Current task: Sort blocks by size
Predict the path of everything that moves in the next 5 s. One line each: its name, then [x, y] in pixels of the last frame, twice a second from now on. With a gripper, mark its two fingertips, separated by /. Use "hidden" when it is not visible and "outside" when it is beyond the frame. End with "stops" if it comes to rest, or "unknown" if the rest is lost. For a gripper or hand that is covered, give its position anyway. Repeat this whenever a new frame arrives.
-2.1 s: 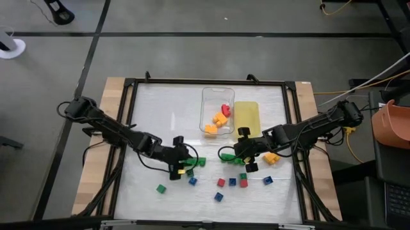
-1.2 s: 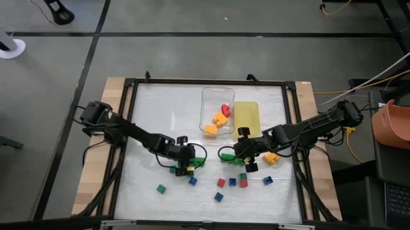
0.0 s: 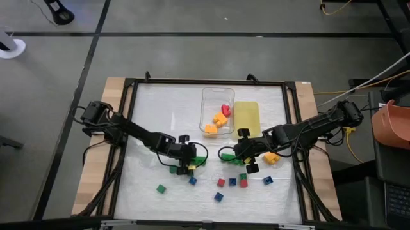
long green block: [194, 161] [202, 151] [210, 135] [216, 125] stops
robot's left gripper: [194, 157]/[194, 159] [202, 148]/[202, 150] [212, 121]/[213, 124] [211, 110]/[213, 117] [206, 115]/[207, 121] [195, 128]/[196, 135] [194, 140]/[194, 146] [192, 147]/[192, 155] stops
robot's right gripper: [235, 158]/[234, 151] [236, 159]/[234, 152] [237, 163]/[235, 156] [238, 166]/[236, 159] [241, 171]/[240, 164] [246, 180]/[244, 173] [243, 187]/[242, 180] stops

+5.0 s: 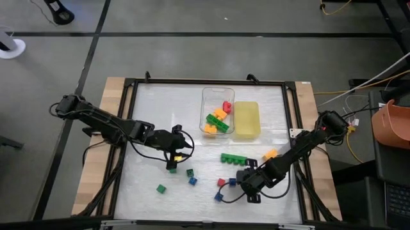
robot's right gripper: [243, 187]/[243, 180] [241, 187]/[241, 180] [242, 191]/[241, 179] [243, 189]/[242, 177] [243, 187]/[243, 179] [244, 185]/[243, 179] [245, 163]/[244, 157] [250, 132]/[249, 126] [251, 124]/[252, 115] [256, 141]/[257, 131] [250, 172]/[249, 162]

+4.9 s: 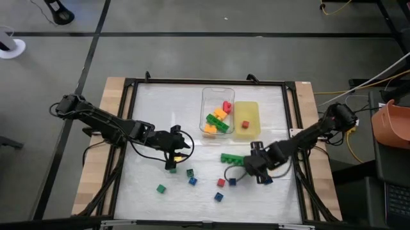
robot's left gripper: [190, 148]/[190, 155] [190, 149]/[190, 155] [190, 149]/[190, 155] [190, 149]/[190, 155] [190, 149]/[190, 155] [189, 151]/[189, 158] [178, 161]/[177, 168] [173, 163]/[172, 170] stops
robot's right gripper: [253, 170]/[252, 160] [248, 172]/[247, 162] [248, 174]/[246, 164] [245, 172]/[245, 169] [246, 161]/[246, 159] [245, 128]/[245, 125] [246, 126]/[247, 120] [244, 131]/[245, 124] [241, 139]/[242, 132] [240, 147]/[240, 140] [239, 153]/[238, 145]

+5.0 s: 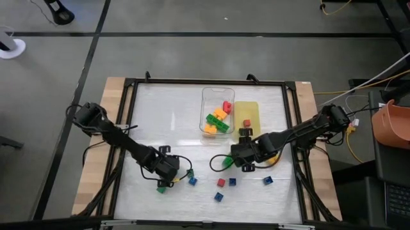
small green cube: hidden hidden [204, 161] [223, 137] [242, 119] hidden [252, 130] stops
robot's left gripper: [173, 165]/[173, 172] [176, 167]/[175, 172] [188, 166]/[188, 171] [228, 133]/[228, 139] [245, 114]/[246, 119] [249, 114]/[250, 121] [241, 112]/[242, 120] [204, 128]/[203, 135] [186, 145]/[185, 152] [186, 149]/[185, 155] [186, 149]/[185, 155]
robot's right gripper: [239, 153]/[238, 145] [239, 161]/[239, 153] [244, 171]/[243, 163] [251, 171]/[251, 163] [251, 171]/[251, 163] [251, 172]/[252, 164] [251, 171]/[251, 163] [250, 171]/[250, 163] [266, 187]/[265, 178] [270, 183]/[268, 175] [268, 184]/[266, 176]

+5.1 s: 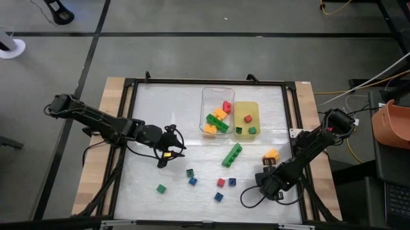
small green cube: [161, 188] [161, 188] [161, 188] [161, 188] [161, 188] [161, 188] [161, 188] [161, 188] [161, 188] hidden [195, 169]
robot's left gripper: [186, 149]/[185, 155] [186, 149]/[185, 155] [181, 152]/[180, 158] [177, 160]/[176, 166] [171, 170]/[169, 176] [164, 183]/[162, 189] [164, 183]/[160, 191] [165, 183]/[159, 192] [165, 183]/[159, 191] [169, 187]/[167, 192] [199, 168]/[198, 173]
robot's right gripper: [267, 184]/[266, 177] [249, 174]/[249, 168] [245, 137]/[244, 131] [248, 122]/[248, 116] [249, 123]/[249, 115] [246, 125]/[247, 116] [245, 135]/[247, 126] [245, 145]/[246, 135] [245, 153]/[247, 144] [245, 159]/[247, 149] [243, 165]/[245, 155]

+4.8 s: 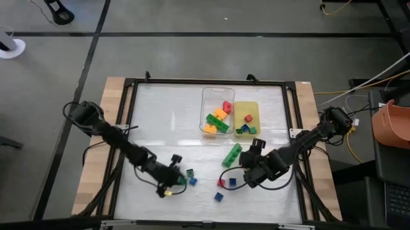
small green cube: [182, 181] [215, 151] [243, 127] [249, 122] stops
robot's left gripper: [185, 179]/[183, 184] [219, 144]/[219, 149] [246, 124]/[246, 131] [243, 122]/[244, 130] [209, 138]/[208, 145] [195, 159]/[193, 167] [193, 168]/[190, 176] [191, 172]/[187, 180] stops
robot's right gripper: [243, 163]/[246, 153] [242, 164]/[244, 153] [245, 168]/[246, 157] [248, 173]/[248, 162] [243, 183]/[242, 171] [234, 190]/[233, 179] [233, 189]/[232, 178] [231, 185]/[231, 175] [232, 185]/[232, 179] [230, 181]/[229, 174] [237, 155]/[236, 149]

